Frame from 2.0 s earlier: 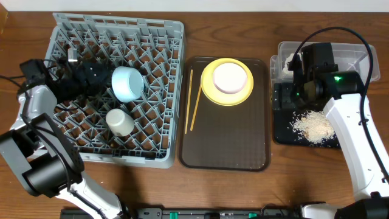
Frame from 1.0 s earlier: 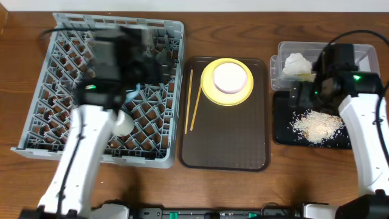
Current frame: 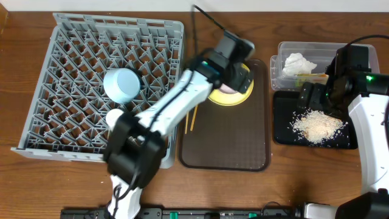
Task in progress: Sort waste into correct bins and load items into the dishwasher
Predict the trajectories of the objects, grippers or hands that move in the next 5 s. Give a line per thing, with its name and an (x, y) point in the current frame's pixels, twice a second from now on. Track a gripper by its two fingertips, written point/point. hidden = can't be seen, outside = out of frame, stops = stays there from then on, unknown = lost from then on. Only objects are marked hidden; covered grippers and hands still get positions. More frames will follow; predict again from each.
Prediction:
pale pink bowl: (230, 78) hidden hidden hidden hidden hidden hidden (152, 48) (151, 48) (149, 57) (150, 57)
left gripper: (238, 85)/(245, 74) (239, 88)/(248, 82) (237, 86)/(244, 82) (236, 86)/(240, 83) (232, 85)/(236, 83) (209, 73)/(212, 70) (181, 57)/(182, 55) (153, 42)/(153, 40) (150, 42)/(150, 39) (135, 46)/(137, 36) (126, 47)/(132, 36)

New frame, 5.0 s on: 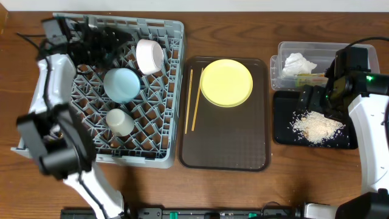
yellow plate: (226, 83) (226, 83) (226, 83) (226, 83) (221, 94) (217, 84) (201, 69) (174, 57) (175, 54) (175, 51) (176, 46)
left gripper: (126, 47)/(132, 36) (165, 65)/(171, 59) (203, 82)/(210, 82) (241, 99)/(249, 105) (242, 103)/(247, 106) (237, 92)/(240, 92) (216, 71)/(217, 69) (182, 49)/(181, 45) (179, 44)/(178, 40) (176, 39)/(175, 36) (176, 45)/(177, 37)
right gripper: (305, 86)/(299, 108) (308, 87)/(302, 108) (312, 88)/(306, 109) (315, 89)/(309, 109) (315, 89)/(309, 109) (315, 89)/(309, 109) (315, 89)/(309, 110) stops

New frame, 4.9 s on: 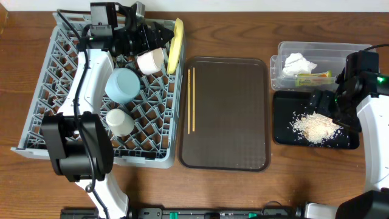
left gripper: (173, 38)/(174, 32) (191, 72)/(192, 57) (211, 92)/(225, 92) (205, 95)/(218, 95) (199, 98)/(212, 98) (195, 100)/(207, 100) (196, 99)/(208, 99) (195, 99)/(207, 99) (195, 101)/(207, 101) (197, 101)/(206, 101) (200, 102)/(206, 102)

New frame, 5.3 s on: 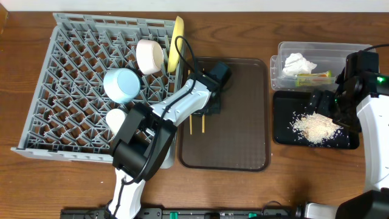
wooden chopstick: (203, 100) (198, 94) (168, 90) (169, 100) (170, 109) stops
wooden chopstick: (190, 102) (190, 102) (190, 102) (190, 102) (190, 102) (190, 102) (190, 102) (192, 103) (194, 105) (188, 94) (165, 96)
left gripper: (202, 103)/(205, 103) (196, 100)/(199, 100) (166, 96)/(170, 96) (165, 102)/(172, 102) (164, 108)/(173, 108) (174, 109)/(184, 110) (186, 108)/(197, 110) (190, 109)/(198, 110) (193, 109)/(196, 109) (185, 108)/(189, 108) (162, 105)/(166, 105)

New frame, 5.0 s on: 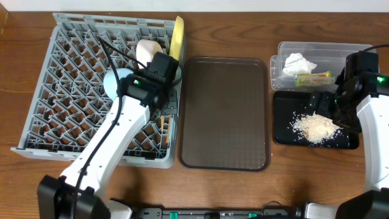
wooden chopstick: (165, 96) (166, 103) (164, 112) stops
left gripper: (162, 105)/(166, 105) (163, 108)/(168, 108) (160, 109)/(170, 110) (154, 105)/(169, 106) (131, 116)/(154, 116) (109, 127)/(138, 126) (100, 131)/(132, 130) stops
right gripper: (314, 91)/(307, 113) (314, 91)/(307, 113) (314, 91)/(307, 113) (291, 71)/(287, 92) (295, 91)/(307, 103) (299, 112)/(327, 113) (300, 124)/(334, 119) (301, 124)/(338, 123) (297, 121)/(335, 121) (290, 122)/(327, 120) (283, 125)/(319, 122)

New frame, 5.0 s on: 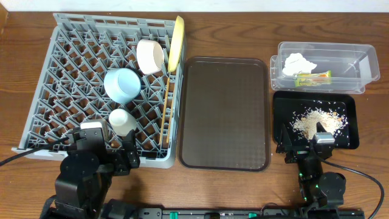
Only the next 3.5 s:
left gripper: (100, 131)/(132, 130) (100, 132)/(131, 130) (100, 130)/(132, 128) (104, 124)/(137, 122) stops

